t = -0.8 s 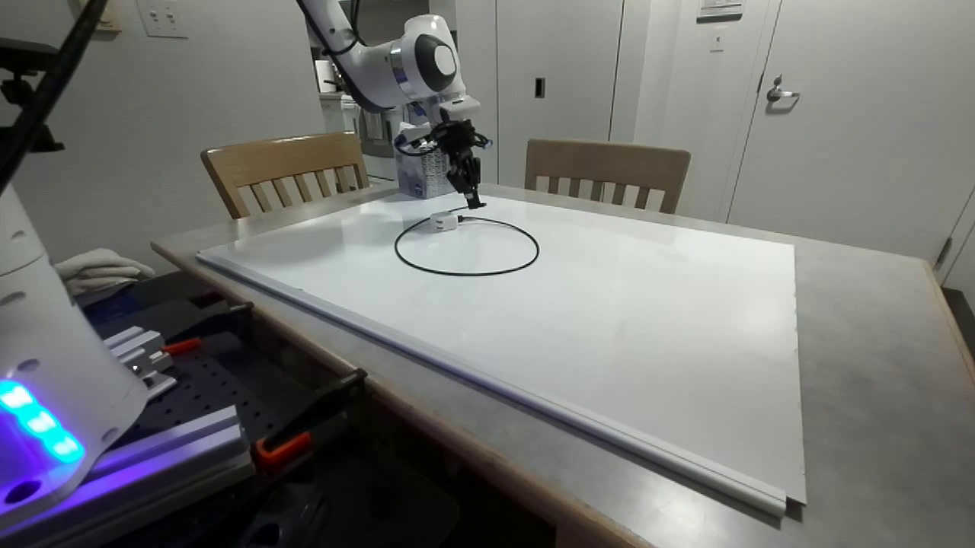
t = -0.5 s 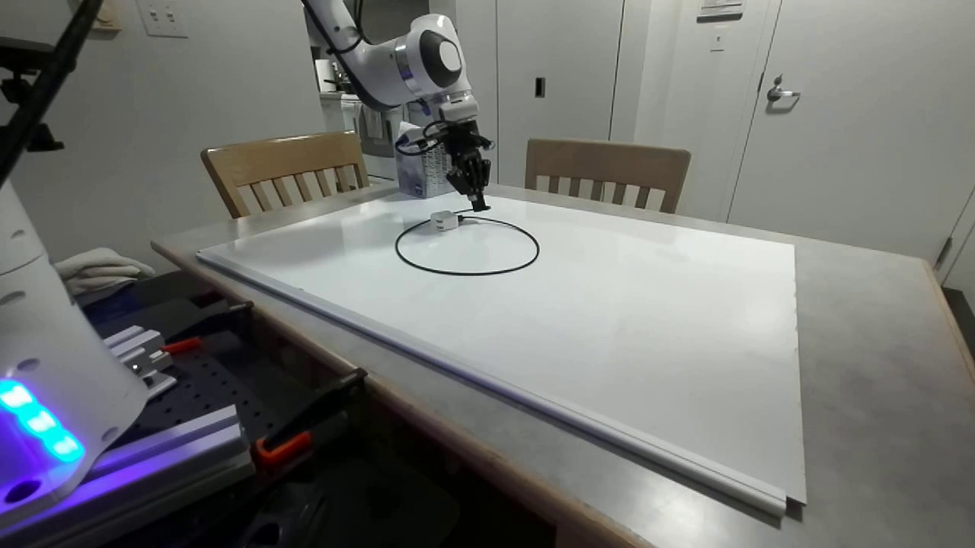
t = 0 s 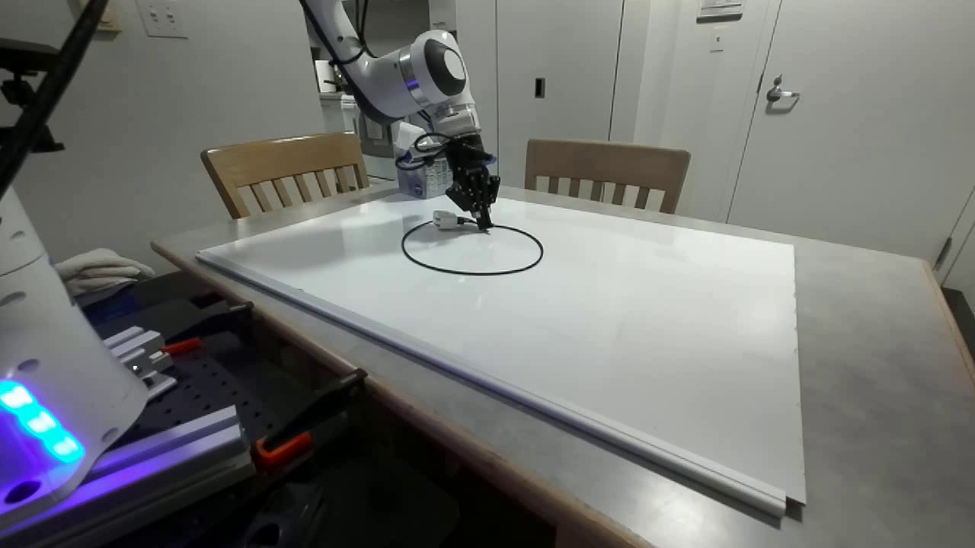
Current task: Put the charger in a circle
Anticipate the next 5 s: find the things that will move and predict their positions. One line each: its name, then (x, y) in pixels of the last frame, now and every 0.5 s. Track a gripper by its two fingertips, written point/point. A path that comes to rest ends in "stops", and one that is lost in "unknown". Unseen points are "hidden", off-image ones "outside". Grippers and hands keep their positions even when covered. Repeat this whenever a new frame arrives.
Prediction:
gripper: (485, 226)/(487, 225) (489, 232)/(491, 232) (489, 231)/(491, 230) (500, 230)/(502, 230) (500, 229)/(502, 228) (456, 212)/(459, 211) (447, 209)/(450, 209) (463, 203)/(466, 202) (522, 195)/(525, 195) (537, 193)/(538, 192) (533, 194)/(535, 193)

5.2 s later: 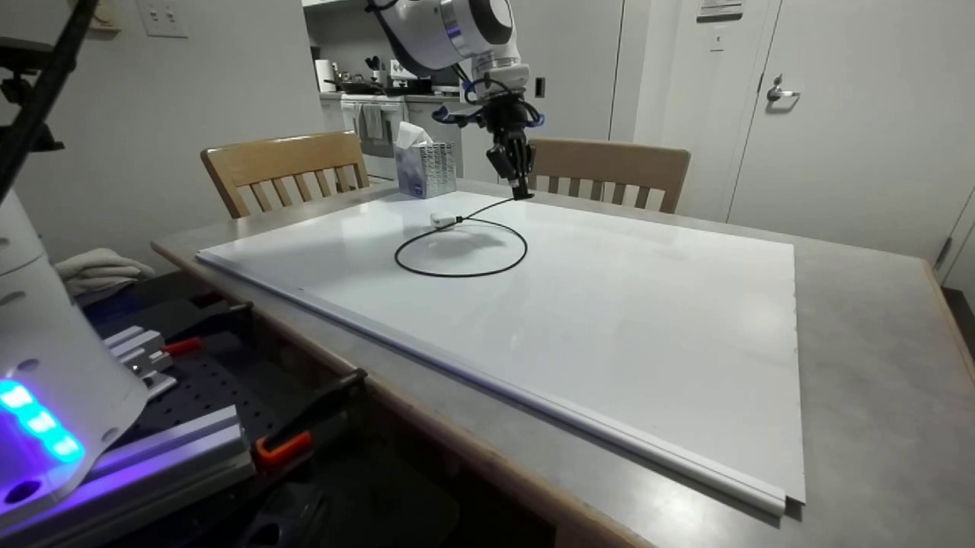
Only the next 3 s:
gripper: (521, 198)/(522, 198) (510, 214)/(512, 214) (506, 215)/(508, 214) (507, 214)/(510, 213) (525, 198)/(528, 197) (497, 215)/(500, 215) (487, 224)/(503, 223)

